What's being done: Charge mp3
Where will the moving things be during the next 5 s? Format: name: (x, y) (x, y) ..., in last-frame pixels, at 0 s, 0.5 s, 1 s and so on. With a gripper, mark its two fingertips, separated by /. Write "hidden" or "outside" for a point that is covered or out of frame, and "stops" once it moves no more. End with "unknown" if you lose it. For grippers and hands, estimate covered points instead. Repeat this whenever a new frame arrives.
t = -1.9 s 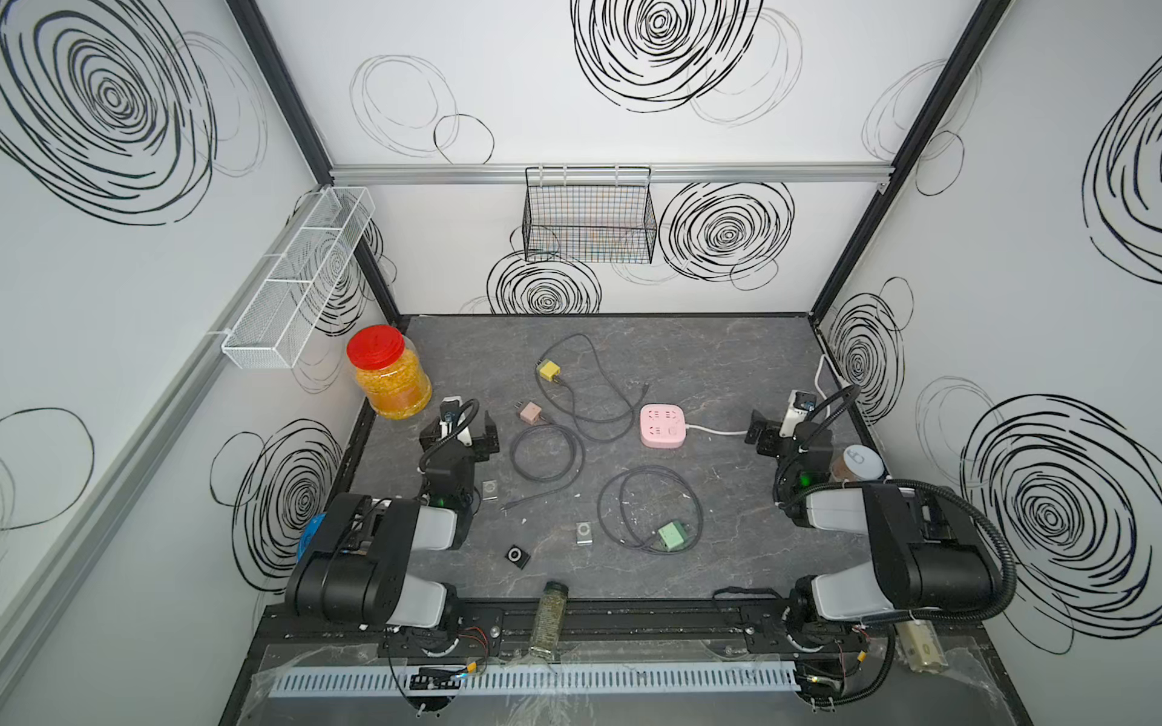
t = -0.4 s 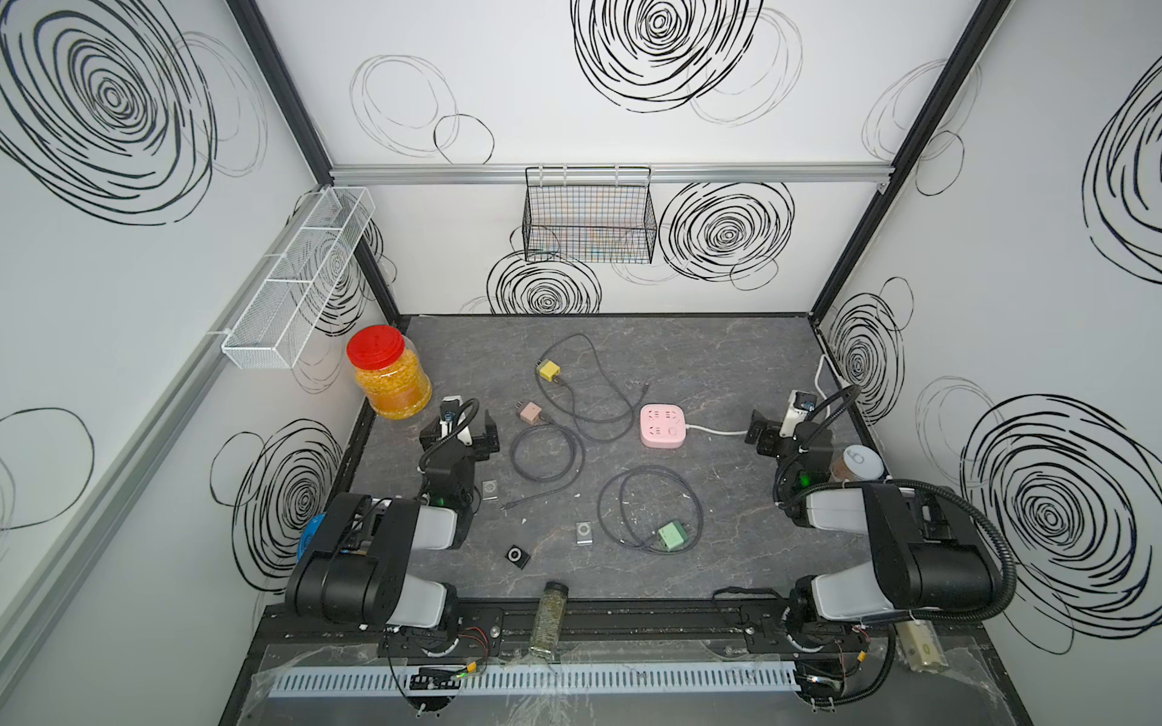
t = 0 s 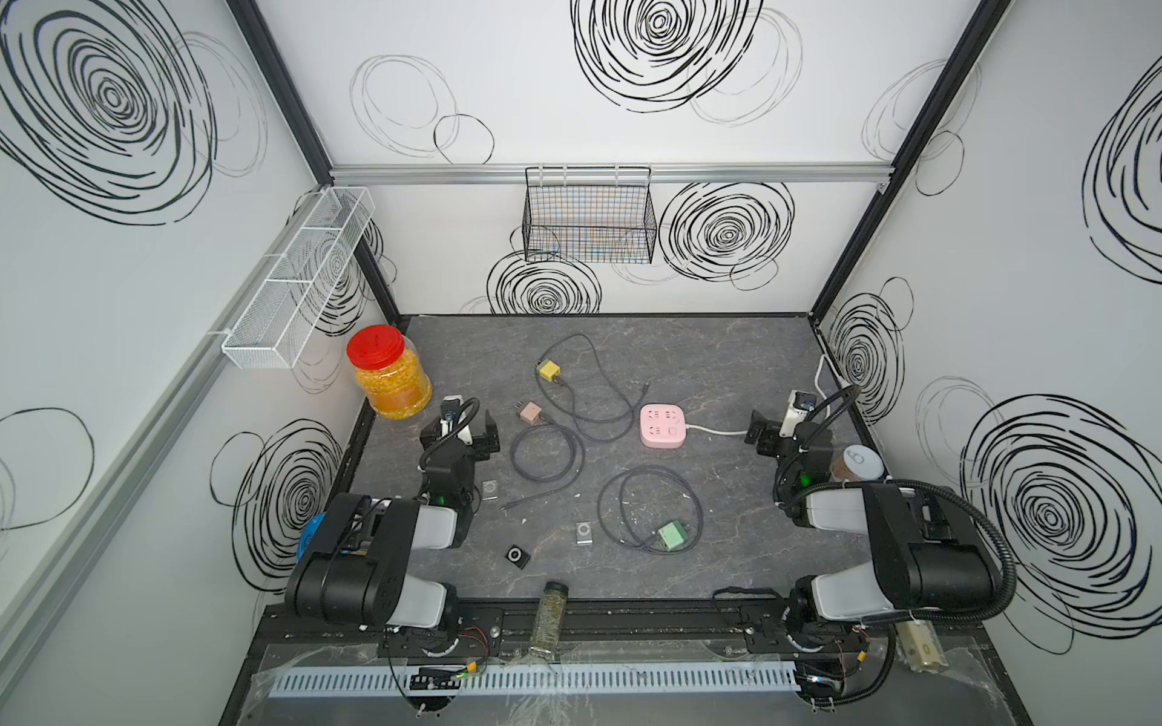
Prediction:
green charger plug: (672, 535) (672, 535) (672, 535) (672, 535) (672, 535) (670, 535) (671, 525) (663, 451) (657, 409) (655, 399) (663, 398)
left gripper: (432, 421)/(488, 414) (445, 376)/(501, 370) (490, 385)/(552, 381) (483, 436)/(546, 434) (489, 448)/(553, 441) (495, 450)/(558, 444) (504, 450)/(568, 449) (577, 433)/(610, 443) (632, 434)/(651, 446) (650, 416)/(663, 426) (658, 399)/(666, 413)
right gripper: (752, 416)/(799, 423) (744, 374)/(792, 381) (690, 421)/(712, 448) (657, 497)/(692, 526) (663, 517)/(692, 549) (665, 521)/(687, 549) (667, 512)/(685, 537) (662, 439)/(676, 462) (656, 397)/(669, 422) (653, 386)/(666, 412) (661, 385)/(673, 411)

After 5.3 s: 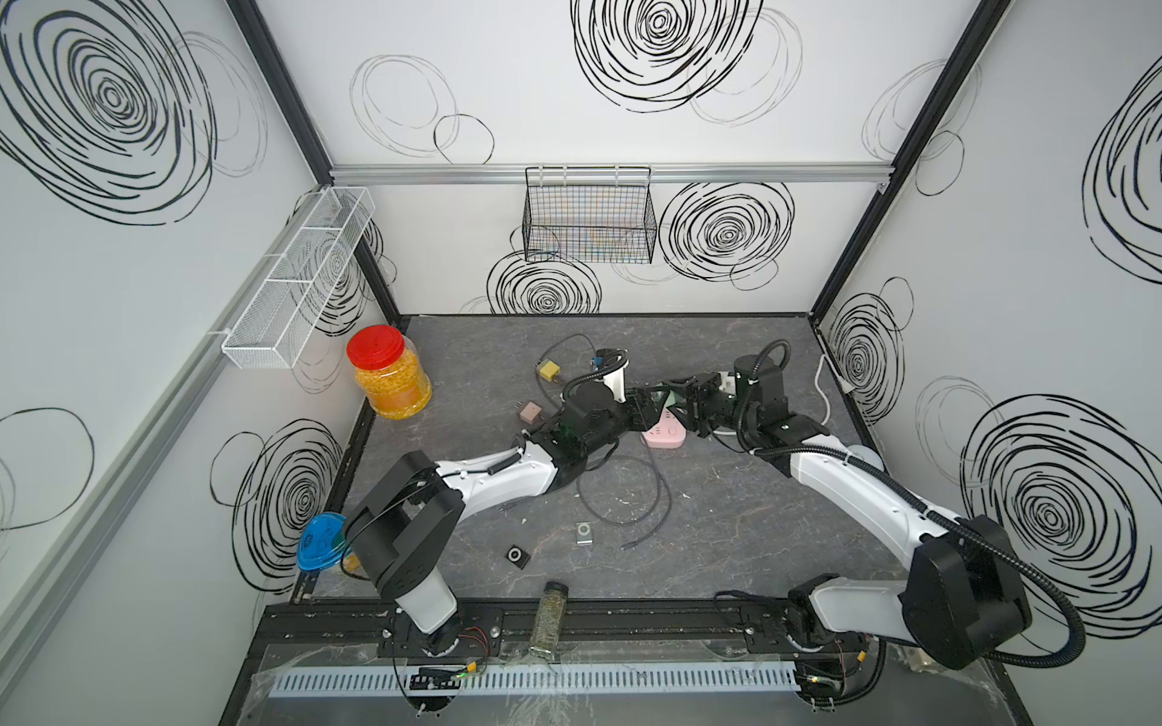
green charger plug: (668, 397) (670, 399) (672, 399) (675, 399) hidden hidden hidden hidden hidden hidden (657, 419)
left gripper: (663, 388)/(668, 405) (666, 392)/(670, 407) (670, 393)/(674, 407) (673, 394)/(678, 407) (658, 402)/(672, 406) (654, 415)/(673, 417) stops
right gripper: (666, 385)/(677, 410) (670, 385)/(681, 412) (677, 386)/(691, 417) (683, 386)/(701, 422) (733, 392)/(750, 419) (737, 400)/(752, 421) (734, 403)/(748, 423) (723, 407)/(738, 424) (709, 411)/(724, 426) (699, 417)/(714, 431) (690, 422)/(704, 437)

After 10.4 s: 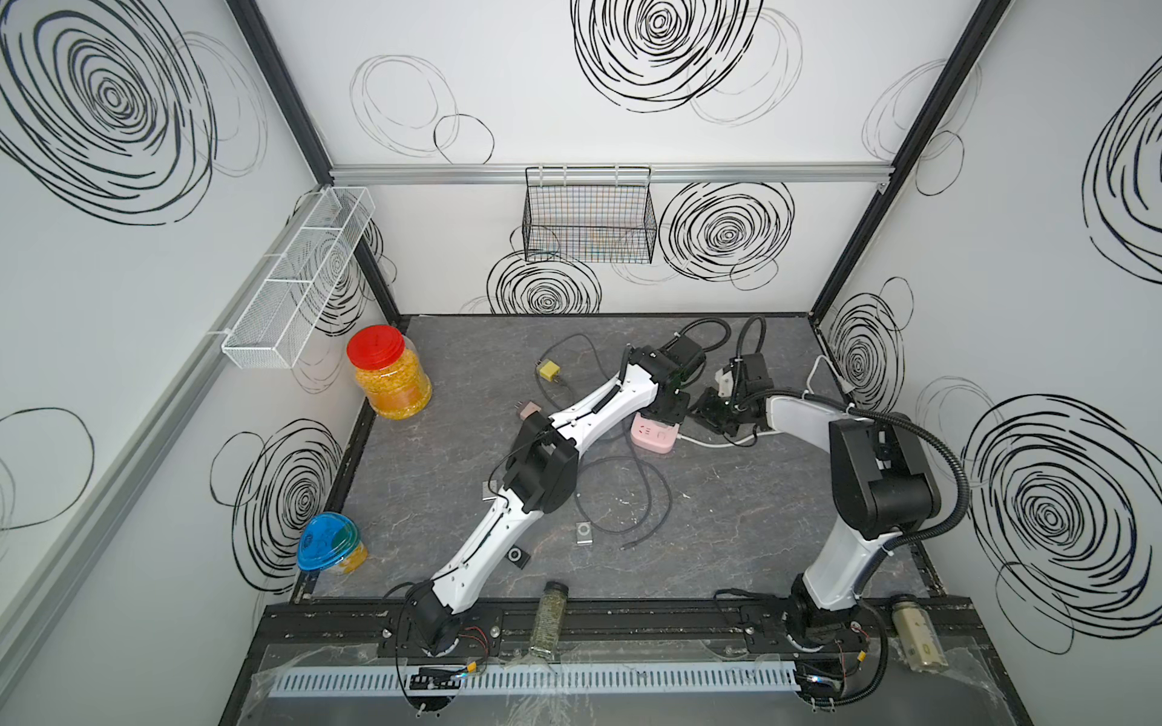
left gripper: (652, 419)/(674, 427) (659, 426)/(679, 434) (662, 432)/(682, 441) (661, 434)/(681, 444) (661, 434)/(681, 444) (661, 434)/(681, 443) (661, 434)/(681, 444) (662, 437)/(682, 448) (660, 442)/(681, 453) stops

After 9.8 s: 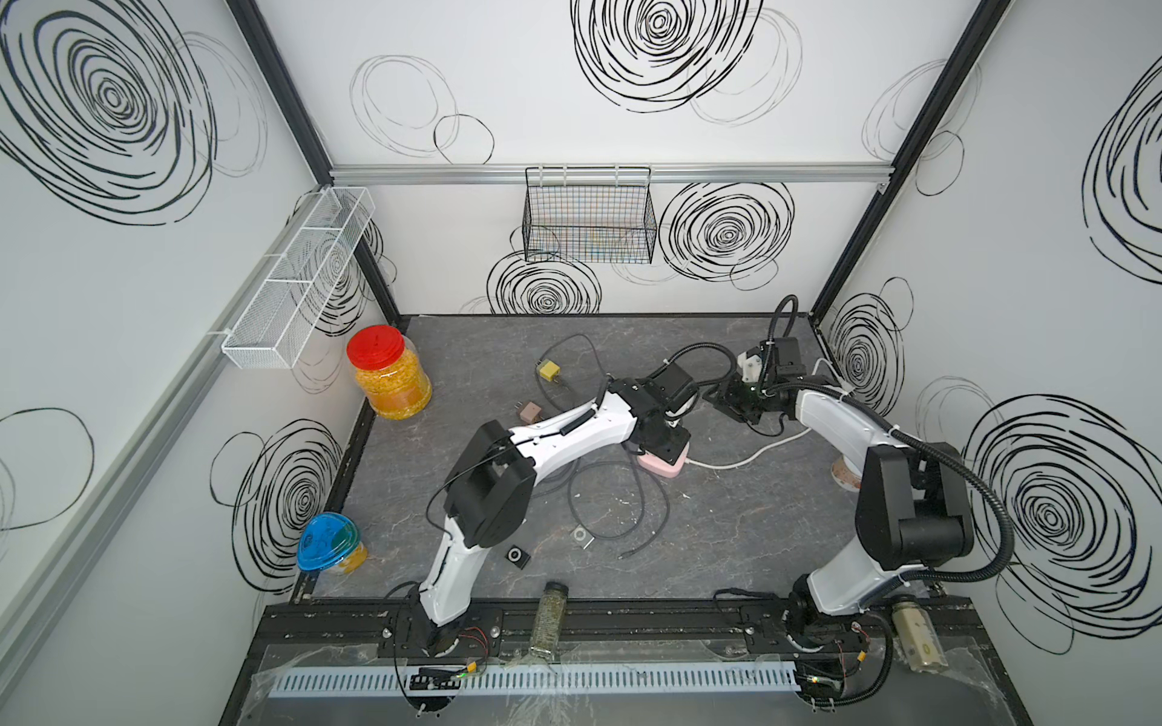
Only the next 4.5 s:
grey charging cable: (626, 486) (626, 486) (626, 486) (626, 486) (626, 485) (626, 479) (621, 466) (618, 456) stops
left gripper: (650, 452)/(675, 463) (596, 517)/(616, 532) (597, 570)/(616, 583) (608, 566)/(623, 576) (613, 559)/(623, 567) (619, 541)/(626, 546) (635, 490)/(638, 497) (638, 460)/(639, 466) (637, 450)/(639, 456) (632, 444)/(634, 449)
right gripper: (704, 394)/(715, 408) (683, 417)/(694, 434) (666, 465)/(679, 476) (669, 467)/(681, 478) (669, 467)/(682, 479) (666, 459)/(679, 476) (664, 437)/(684, 461) (656, 432)/(681, 458) (645, 432)/(666, 457) (641, 432)/(661, 454)

